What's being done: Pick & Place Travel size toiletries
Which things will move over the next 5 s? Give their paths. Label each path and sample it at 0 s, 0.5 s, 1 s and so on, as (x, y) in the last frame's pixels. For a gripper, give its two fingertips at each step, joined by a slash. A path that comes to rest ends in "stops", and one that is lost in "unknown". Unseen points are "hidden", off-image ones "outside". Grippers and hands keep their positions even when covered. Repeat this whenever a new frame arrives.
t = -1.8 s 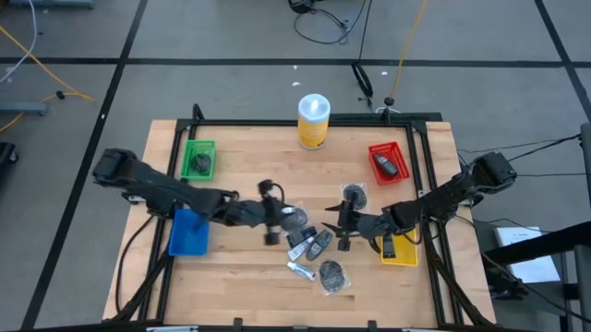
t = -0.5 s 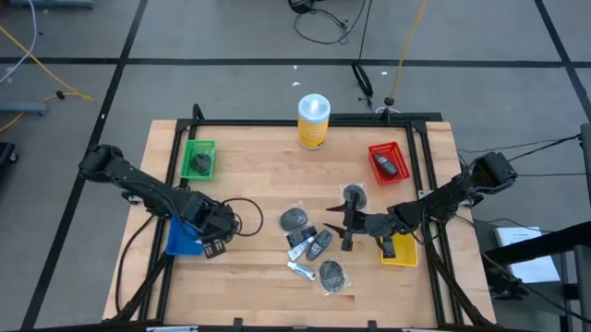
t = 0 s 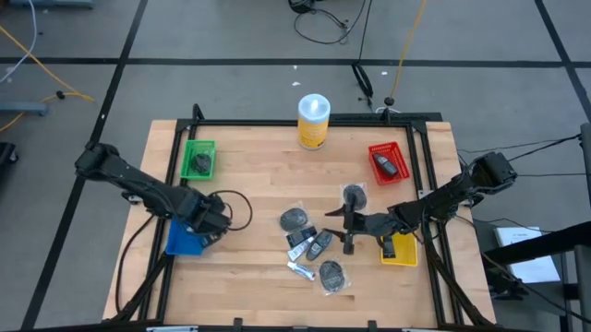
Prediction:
blue basket: (187, 231) (195, 231) stops
small dark grey bottle: (319, 245) (319, 245) (319, 245) (319, 245) (319, 245) (319, 245) (319, 244) (322, 238) (324, 232) hidden hidden
robot's left gripper: (199, 220)/(200, 223) (213, 221)/(214, 224) (202, 222)/(204, 225) (200, 220)/(205, 226) (201, 209)/(206, 220) (284, 195)/(285, 207) (298, 207)/(299, 218) stops
robot's right gripper: (322, 228)/(324, 215) (322, 229)/(323, 216) (322, 230)/(323, 217) (322, 233)/(323, 220) (322, 233)/(323, 220) (328, 257)/(324, 243) (323, 250)/(320, 236) (323, 248)/(317, 231) (323, 249)/(319, 237) (361, 182)/(369, 174) (380, 166)/(391, 161)

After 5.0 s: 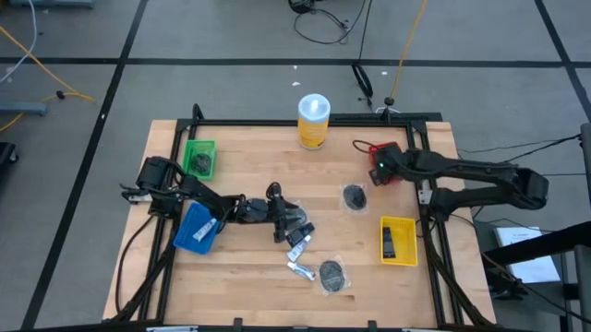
round black item in clear wrapper: (354, 196) (354, 196) (354, 196) (354, 196) (354, 196) (354, 196) (346, 199) (335, 205) (327, 213) (314, 209) hidden
robot's left gripper: (300, 208)/(301, 218) (299, 208)/(301, 218) (299, 208)/(301, 218) (299, 208)/(301, 218) (300, 208)/(301, 218) (300, 208)/(301, 218) (300, 208)/(302, 218) (307, 191)/(310, 200) (323, 207)/(324, 218) (315, 207)/(315, 209) (237, 159)/(238, 161)
robot's right gripper: (381, 165)/(392, 160) (376, 168)/(388, 162) (373, 161)/(385, 154) (337, 209)/(341, 196) (333, 216)/(338, 203) (354, 193)/(363, 188) (350, 196)/(352, 194) (329, 205)/(329, 205) (327, 208)/(327, 208) (329, 210)/(329, 207) (334, 213)/(335, 208)

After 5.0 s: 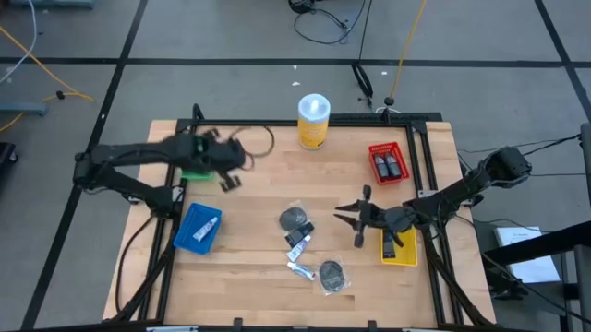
robot's left gripper: (233, 157)/(233, 159) (203, 143)/(204, 145) (204, 162)/(204, 164) (202, 165)/(202, 168) (192, 152)/(195, 162) (195, 149)/(198, 154) (201, 155)/(201, 155) (204, 158)/(204, 158) (226, 140)/(226, 140) (266, 177)/(266, 178) (277, 193)/(277, 194)

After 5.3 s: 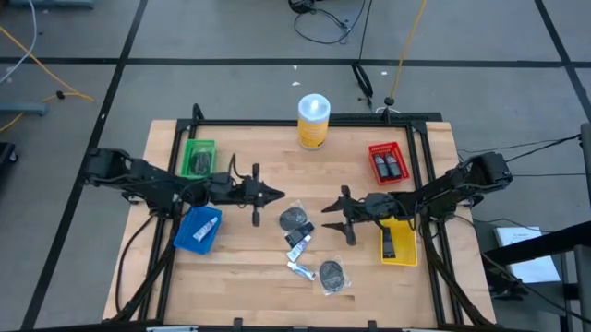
small dark navy box: (300, 234) (300, 234) (300, 234) (300, 234) (299, 234) (299, 233) (302, 231) (312, 222) (314, 218) (312, 209) (313, 216)
robot's left gripper: (286, 194)/(286, 195) (288, 196)/(288, 198) (289, 213)/(289, 215) (295, 218)/(295, 223) (298, 218)/(298, 223) (298, 218)/(298, 223) (298, 211)/(298, 217) (291, 209)/(291, 214) (290, 216)/(289, 225) (307, 205)/(306, 226) (313, 208)/(313, 220)
robot's right gripper: (321, 224)/(320, 211) (321, 224)/(320, 210) (312, 233)/(310, 219) (310, 231)/(307, 219) (310, 231)/(307, 220) (305, 232)/(303, 223) (310, 232)/(308, 225) (324, 224)/(323, 216) (322, 220)/(322, 212) (320, 213)/(320, 206) (320, 218)/(320, 211)

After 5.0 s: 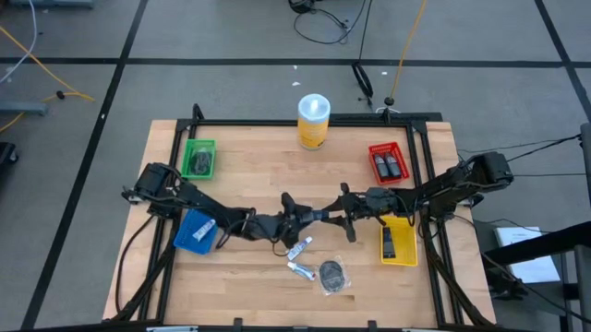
small dark navy box: (313, 216) (313, 217) (307, 217) (306, 217) (312, 218) (315, 219) hidden hidden hidden (395, 245) (394, 245)
robot's left gripper: (313, 208)/(313, 220) (312, 215)/(312, 216) (307, 216)/(307, 217) (296, 213)/(296, 214) (312, 220)/(312, 221) (313, 217)/(313, 220) (313, 211)/(312, 221) (295, 191)/(298, 209) stops
robot's right gripper: (320, 218)/(320, 211) (320, 219)/(320, 210) (321, 219)/(320, 207) (330, 216)/(330, 204) (326, 227)/(326, 214) (319, 224)/(319, 211) (322, 219)/(323, 212) (375, 232)/(375, 225) (407, 249)/(409, 242) (408, 247)/(409, 238) (394, 229)/(396, 218)

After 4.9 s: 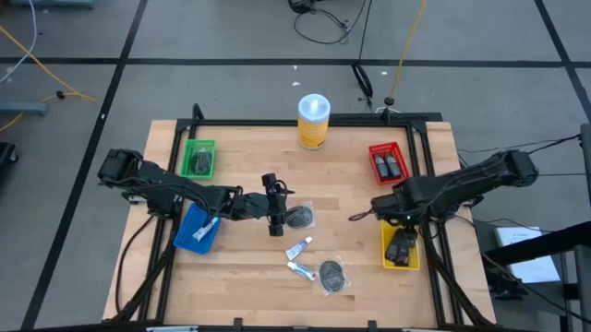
round black item in clear wrapper: (299, 217) (299, 217) (299, 217) (300, 218) (300, 219) (301, 221) (249, 167) (206, 148) (200, 153) hidden hidden
robot's left gripper: (296, 192)/(298, 208) (294, 194)/(297, 210) (290, 189)/(294, 204) (298, 197)/(299, 211) (292, 209)/(292, 221) (292, 215)/(292, 216) (242, 169)/(242, 169) (195, 155)/(195, 155) (193, 164)/(195, 165) (191, 156)/(199, 156) (205, 161)/(205, 161)
robot's right gripper: (409, 238)/(411, 227) (328, 216)/(328, 205) (310, 220)/(311, 211) (323, 213)/(328, 200) stops

